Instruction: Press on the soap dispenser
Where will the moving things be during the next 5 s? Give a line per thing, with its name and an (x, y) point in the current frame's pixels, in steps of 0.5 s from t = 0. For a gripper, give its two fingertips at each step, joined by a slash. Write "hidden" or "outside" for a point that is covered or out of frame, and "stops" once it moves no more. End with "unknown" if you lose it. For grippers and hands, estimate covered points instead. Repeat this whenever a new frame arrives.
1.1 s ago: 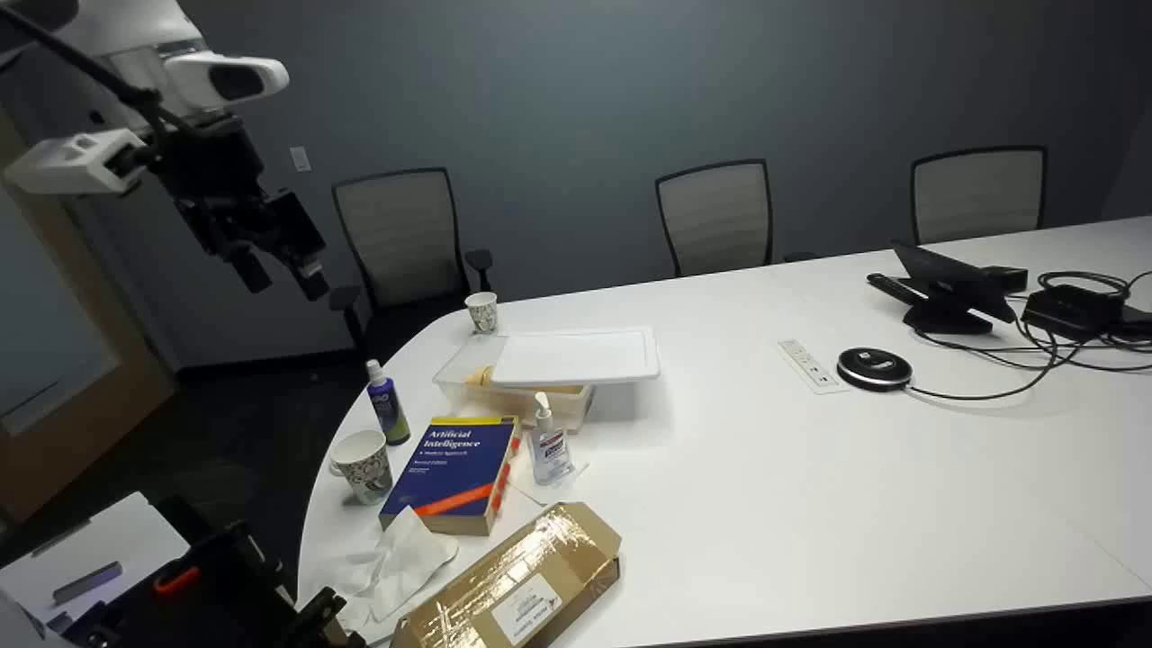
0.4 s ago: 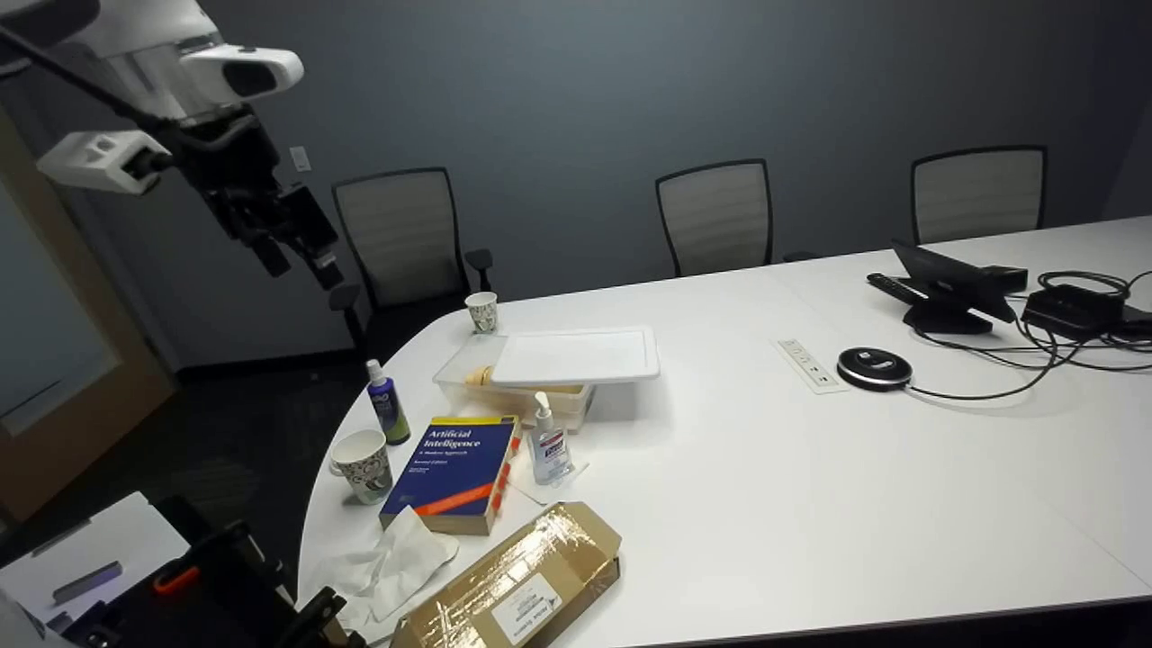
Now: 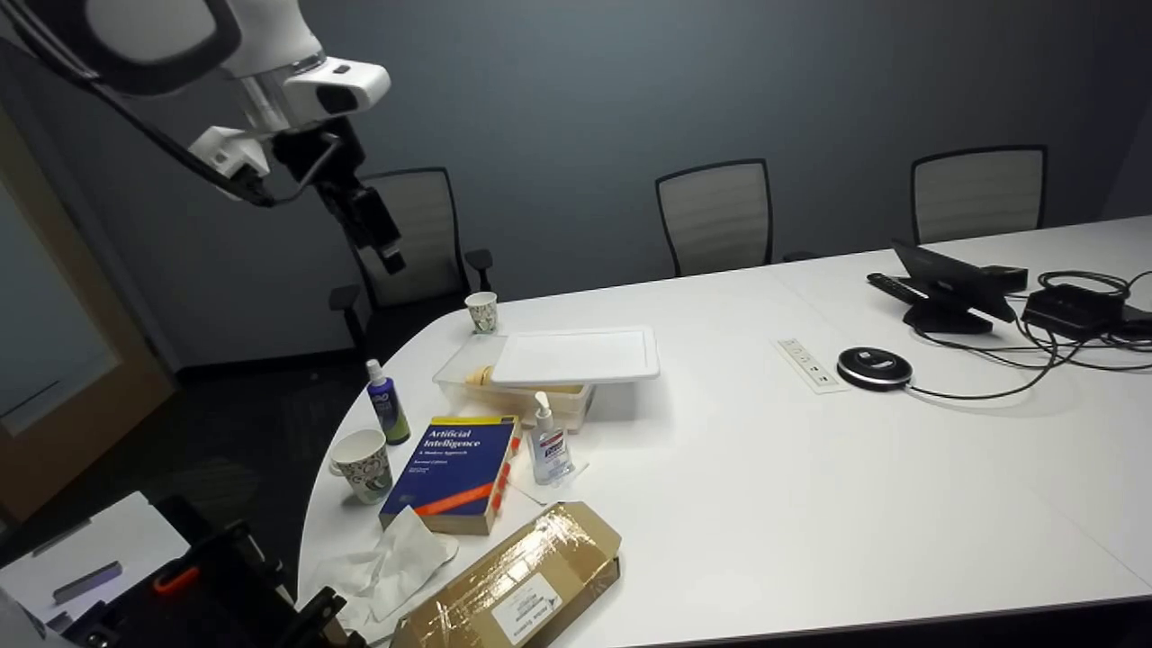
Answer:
gripper: (398, 267)/(366, 245) (461, 281)/(452, 254) (473, 306)/(482, 275) (471, 336)/(492, 304) (485, 352)/(504, 328) (517, 353)/(521, 347) (528, 362)/(528, 362) (536, 376)/(536, 375) (541, 382)/(541, 382) (543, 386)/(543, 385) (542, 395)/(542, 395)

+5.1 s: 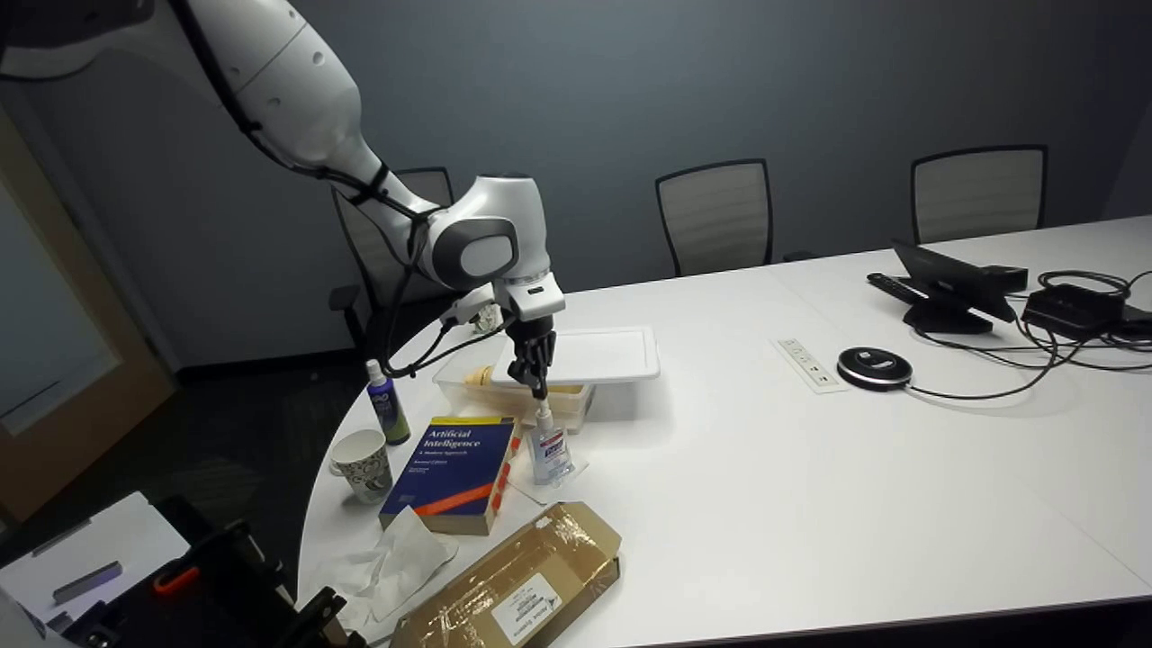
gripper: (542, 396)/(542, 396) (541, 397)/(541, 396) (541, 399)/(541, 398) (538, 401)/(538, 401) (538, 405)/(538, 404) (537, 404)/(538, 404) (538, 404)/(538, 403) (539, 398)/(539, 398) (543, 389)/(543, 389) (555, 363)/(557, 358) (549, 338)/(560, 316)

